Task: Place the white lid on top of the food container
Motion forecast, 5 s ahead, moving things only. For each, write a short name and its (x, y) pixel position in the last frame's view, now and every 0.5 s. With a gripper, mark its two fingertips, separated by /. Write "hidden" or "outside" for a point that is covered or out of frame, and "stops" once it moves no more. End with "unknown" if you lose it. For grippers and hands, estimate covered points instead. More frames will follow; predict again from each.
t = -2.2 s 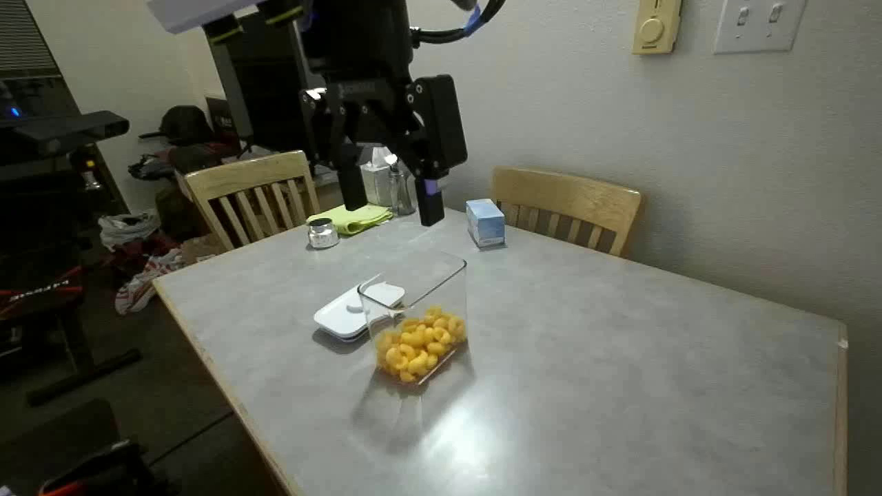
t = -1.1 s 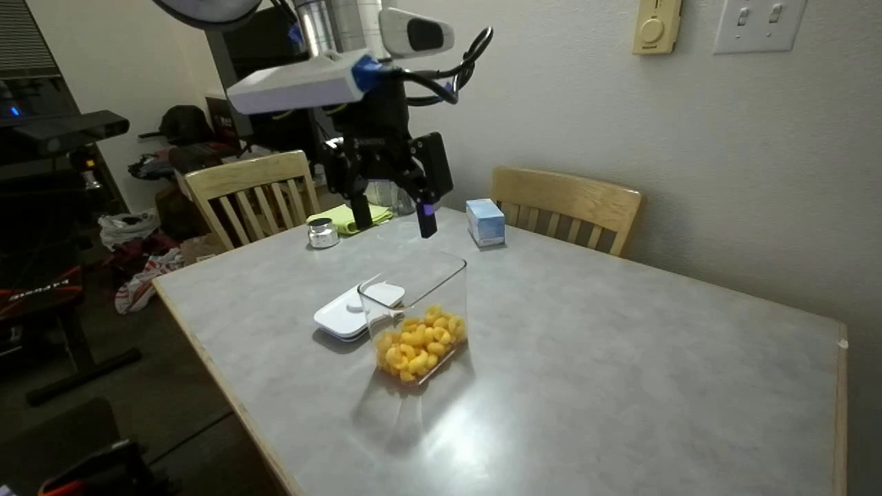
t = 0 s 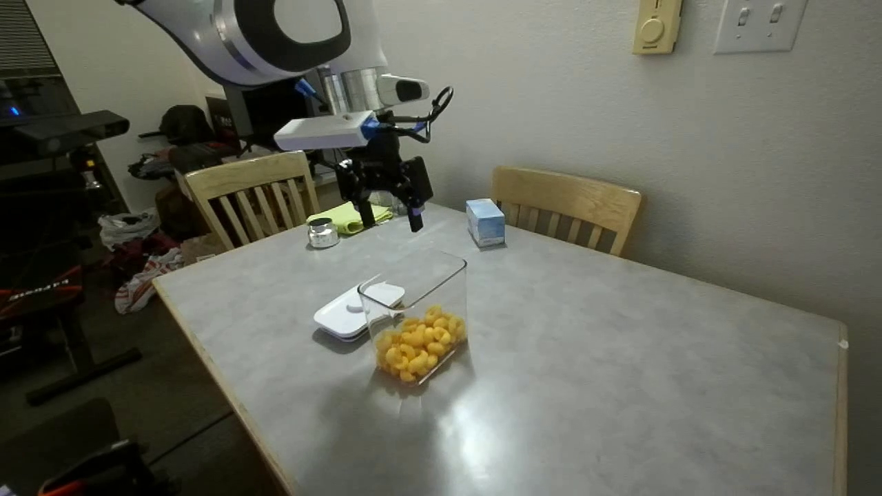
white lid: (360, 309) (360, 309) (360, 309) (360, 309) (360, 309) (360, 309) (360, 309) (360, 309) (361, 310) (370, 285) (382, 249)
gripper: (416, 228)/(371, 225) (398, 222)/(355, 220) (388, 232)/(347, 229) (382, 247)/(345, 240) (377, 276)/(344, 265) (376, 301)/(345, 287) (378, 306)/(348, 291) (376, 304)/(357, 295) (376, 305)/(359, 297) (385, 293)/(365, 286) (398, 241)/(376, 237)

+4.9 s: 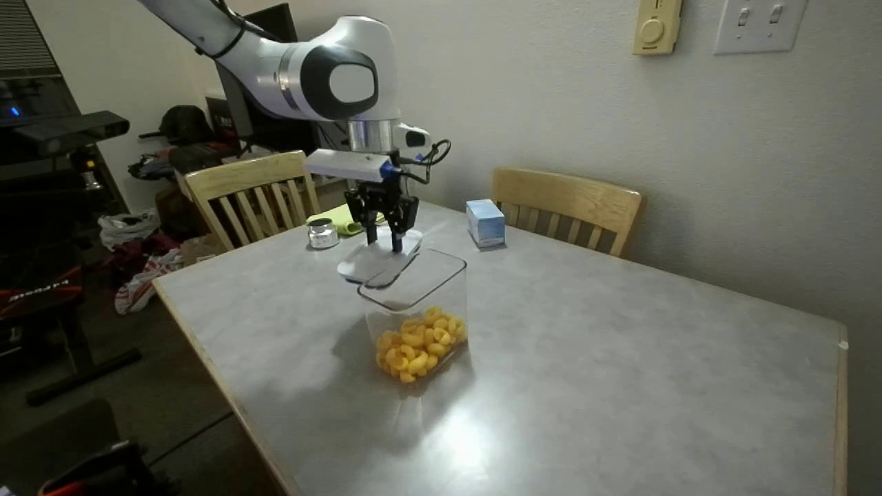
white lid: (380, 256) (397, 221) (419, 213) (423, 224) (415, 244) (411, 267) stops
gripper: (397, 248)/(374, 244) (413, 209)/(389, 208) (436, 199)/(411, 200) (449, 217)/(423, 215) (435, 235)/(410, 230) (430, 259)/(407, 252) (429, 266)/(407, 258) (441, 260)/(406, 248) (444, 245)/(413, 237) (433, 246)/(426, 244) (411, 260)/(411, 259)

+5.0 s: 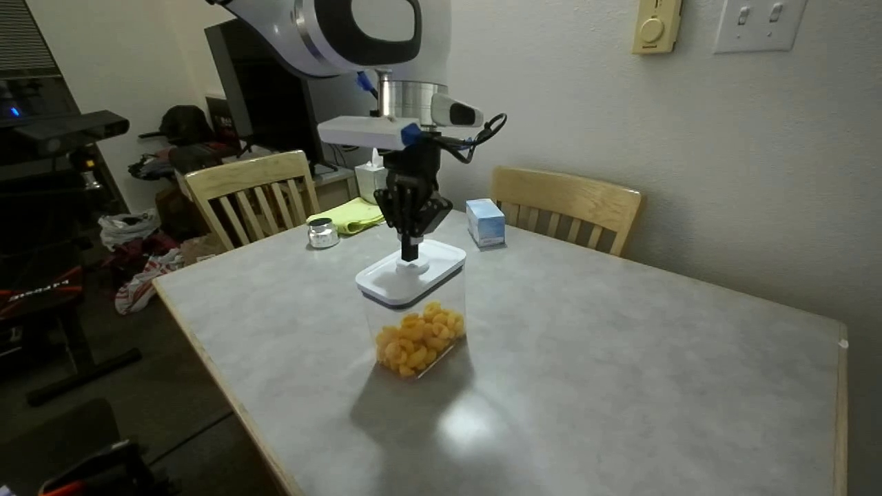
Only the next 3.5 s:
white lid: (411, 273) (411, 273) (411, 273) (416, 271) (427, 265) stops
clear food container with yellow snacks: (415, 313) (415, 313) (415, 312) (420, 308) (429, 302) stops
gripper: (411, 260)/(411, 259) (405, 258)/(404, 258) (404, 266)/(404, 266) (411, 268)/(411, 267) (423, 262)/(422, 262) (426, 239)/(426, 239) (430, 226)/(424, 225) (444, 225)/(409, 221)

